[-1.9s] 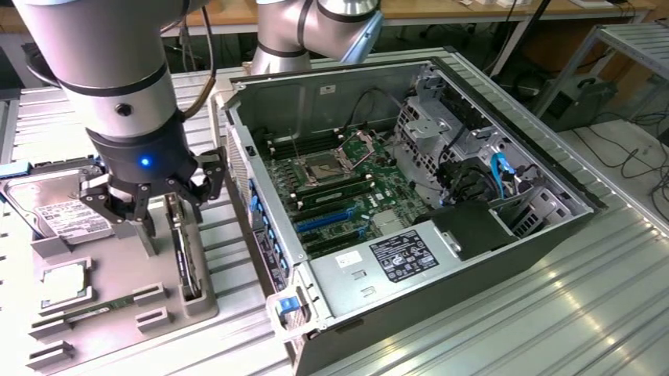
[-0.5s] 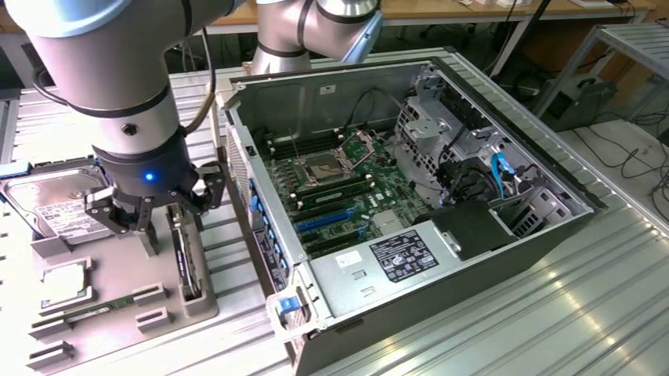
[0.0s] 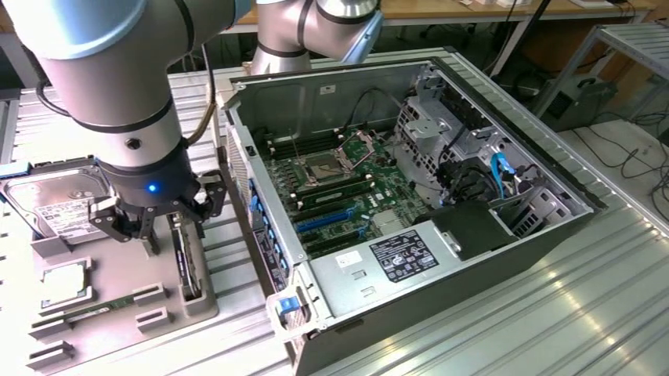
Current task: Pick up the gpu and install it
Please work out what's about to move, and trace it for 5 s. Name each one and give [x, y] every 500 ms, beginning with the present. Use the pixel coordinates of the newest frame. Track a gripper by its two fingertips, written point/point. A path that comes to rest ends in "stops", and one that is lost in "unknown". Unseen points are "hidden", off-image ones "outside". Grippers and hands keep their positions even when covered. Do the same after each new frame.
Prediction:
gripper: [199, 235]/[159, 246] [200, 240]/[161, 251] [201, 244]/[163, 256] [202, 247]/[164, 259] [202, 249]/[164, 260] [202, 251]/[164, 262] [198, 253]/[170, 261] stops

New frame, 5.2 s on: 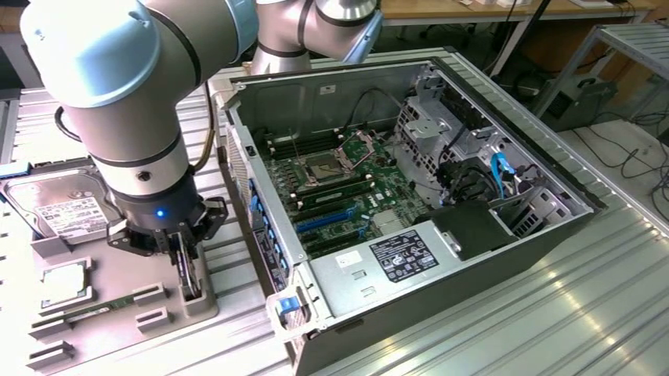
graphics card: [185, 256] [184, 252] [181, 247] [177, 239] [173, 232] [169, 225] [168, 222] [168, 219] [166, 217] stops
gripper: [196, 254]/[175, 261] [192, 256]/[179, 260] [189, 246]/[174, 250] [187, 240]/[172, 244] [182, 223]/[166, 228] [181, 220]/[164, 224] [180, 218]/[163, 222] [179, 215]/[162, 220] [178, 213]/[161, 217] stops

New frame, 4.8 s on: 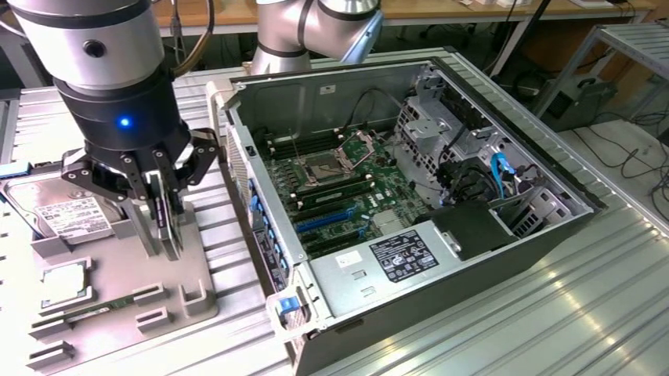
graphics card: [164, 213] [163, 211] [163, 209] [162, 207] [161, 205] [161, 202] [160, 200] [160, 198] [158, 195] [157, 191] [156, 188]
gripper: [177, 209]/[160, 213] [176, 207]/[159, 211] [175, 204]/[158, 208] [175, 202]/[157, 206] [174, 200]/[156, 204] [173, 198]/[155, 202] [173, 196]/[155, 200] [172, 193]/[154, 198] [171, 191]/[153, 196] [170, 188]/[152, 192] [169, 184]/[150, 188]

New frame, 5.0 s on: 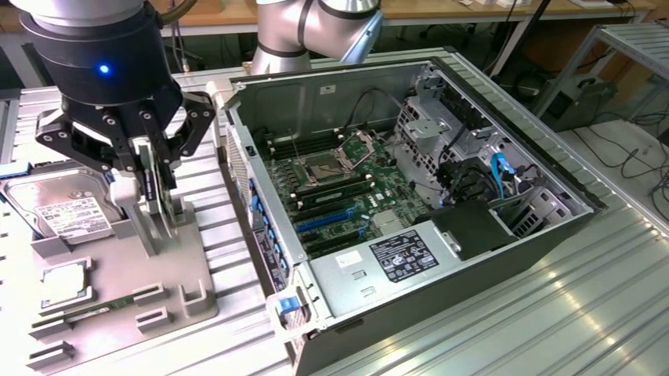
graphics card: [156, 188] [155, 184] [154, 181] [153, 178] [152, 175] [149, 170] [149, 166] [147, 161] [145, 157] [143, 152] [141, 147]
gripper: [169, 184]/[150, 188] [168, 182]/[149, 186] [167, 179]/[148, 183] [166, 176]/[147, 180] [165, 173]/[146, 177] [164, 169]/[144, 173] [163, 166]/[143, 170] [162, 162]/[141, 166] [160, 157]/[139, 161] [159, 152]/[137, 156] [157, 148]/[136, 152]

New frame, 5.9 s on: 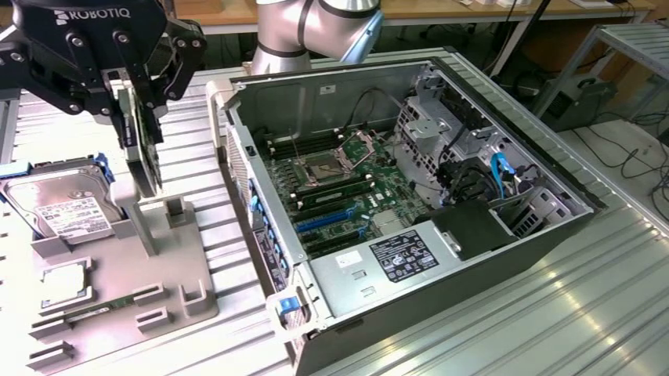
graphics card: [138, 139] [136, 134] [134, 130] [133, 124] [132, 121] [132, 119] [136, 118] [142, 117] [148, 116] [153, 115] [158, 114]
gripper: [155, 140]/[133, 144] [153, 135]/[131, 139] [152, 130]/[129, 134] [150, 125]/[127, 129] [149, 120]/[125, 124] [149, 120]/[125, 124] [152, 120]/[129, 124] [160, 119]/[136, 123] [164, 118]/[142, 122] [169, 117]/[146, 121] [175, 116]/[153, 120]

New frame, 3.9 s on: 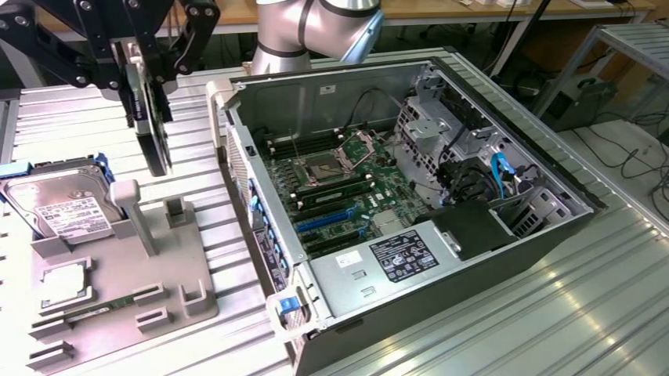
graphics card: [147, 116] [152, 115] [157, 114] [162, 114] [166, 113] [170, 112] [174, 112] [179, 111] [185, 111] [190, 110] [195, 109]
gripper: [164, 118]/[141, 122] [168, 117]/[145, 121] [175, 116]/[152, 120] [179, 116]/[157, 120] [182, 115]/[160, 119] [185, 115]/[163, 118] [188, 114]/[166, 118] [192, 114]/[171, 117] [197, 113]/[175, 117] [201, 112]/[180, 116] [205, 112]/[184, 115]

